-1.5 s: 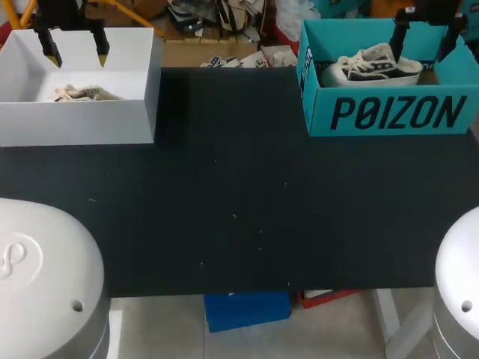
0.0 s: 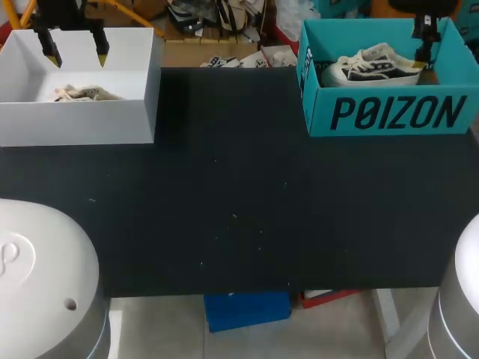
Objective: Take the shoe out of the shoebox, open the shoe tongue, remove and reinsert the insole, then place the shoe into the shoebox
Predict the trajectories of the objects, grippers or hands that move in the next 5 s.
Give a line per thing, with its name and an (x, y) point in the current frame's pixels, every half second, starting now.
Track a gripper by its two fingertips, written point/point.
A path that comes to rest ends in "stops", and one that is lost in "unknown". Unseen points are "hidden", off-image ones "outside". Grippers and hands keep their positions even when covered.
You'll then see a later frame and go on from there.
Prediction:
black and white canvas sneaker: (372, 70) (372, 70) (372, 70) (372, 70) (372, 70) (372, 70) (372, 70) (372, 70) (375, 65) (378, 58) (382, 49)
robot's right gripper: (415, 67)/(415, 41) (404, 61)/(399, 40) (390, 59)/(386, 47) (386, 65)/(381, 55) (386, 67)/(382, 57) (384, 72)/(380, 62) (385, 81)/(381, 72) (381, 88)/(378, 78) (378, 85)/(377, 84) (382, 73)/(382, 72) (388, 57)/(388, 57)

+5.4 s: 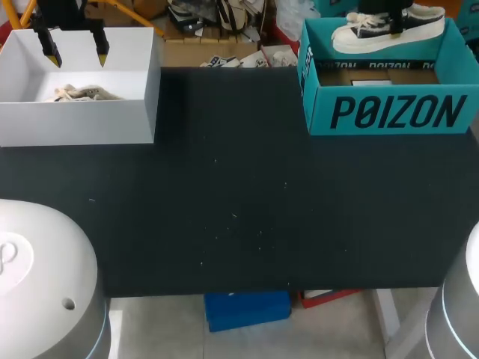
black and white canvas sneaker: (388, 31) (391, 13) (335, 21) (266, 76) (235, 132) (227, 159) (223, 174) stops
robot's right gripper: (394, 38)/(394, 37) (398, 17)/(398, 17) (339, 31)/(339, 30) (270, 89)/(270, 88) (239, 144)/(239, 143) (233, 178)/(233, 177) (228, 190)/(228, 189) (232, 194)/(232, 173) (240, 172)/(239, 139) (252, 161)/(249, 125) (264, 152)/(260, 117)

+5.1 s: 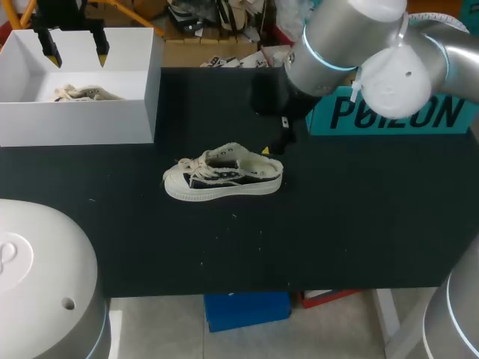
robot's right gripper: (264, 152)/(260, 118) (265, 152)/(261, 118) (268, 159)/(267, 123) (274, 162)/(273, 128) (271, 176)/(272, 146) (267, 183)/(268, 153) (266, 184)/(266, 157) (263, 190)/(263, 163) (263, 191)/(263, 165) (260, 191)/(260, 165) (260, 190)/(260, 167)

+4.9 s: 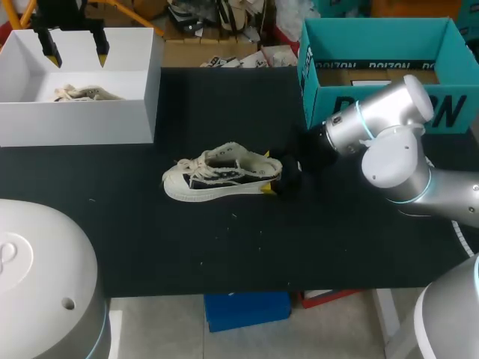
robot's left gripper: (61, 64)/(100, 64) (78, 70)/(119, 70) (122, 98)/(163, 104) (137, 111)/(178, 119) (150, 114)/(190, 119) (178, 129)/(216, 135) (197, 148)/(234, 158) (207, 151)/(241, 164) (208, 155)/(240, 171) (209, 160)/(236, 174) (221, 167)/(225, 169)

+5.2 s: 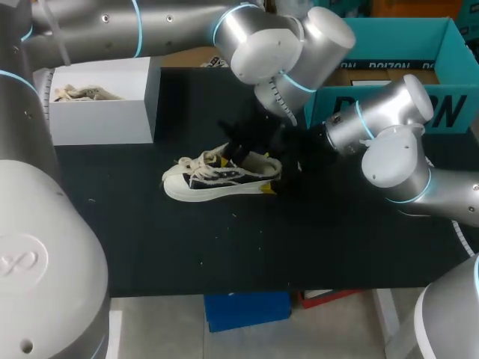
robot's left gripper: (223, 167)/(224, 167) (222, 157)/(223, 158) (212, 149)/(212, 149) (199, 150)/(200, 151) (186, 159)/(187, 159) (178, 165)/(190, 167) (174, 146)/(209, 156) (196, 134)/(208, 143) (222, 138)/(222, 138) (223, 136)/(223, 136) (226, 136)/(226, 136)

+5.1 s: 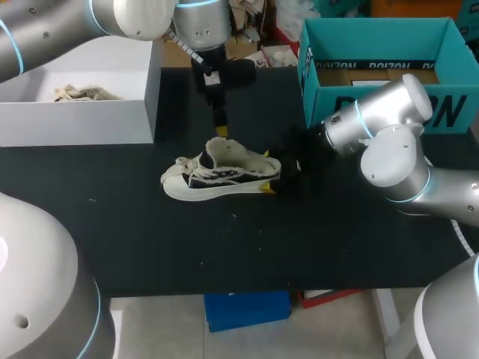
robot's left gripper: (225, 137)/(225, 137) (226, 136)/(226, 136) (235, 151)/(235, 151) (238, 166)/(238, 166) (237, 177)/(237, 177) (236, 185)/(236, 185) (237, 189)/(237, 189) (238, 190)/(238, 190) (237, 188)/(238, 191) (235, 185)/(236, 193) (232, 182)/(233, 192)

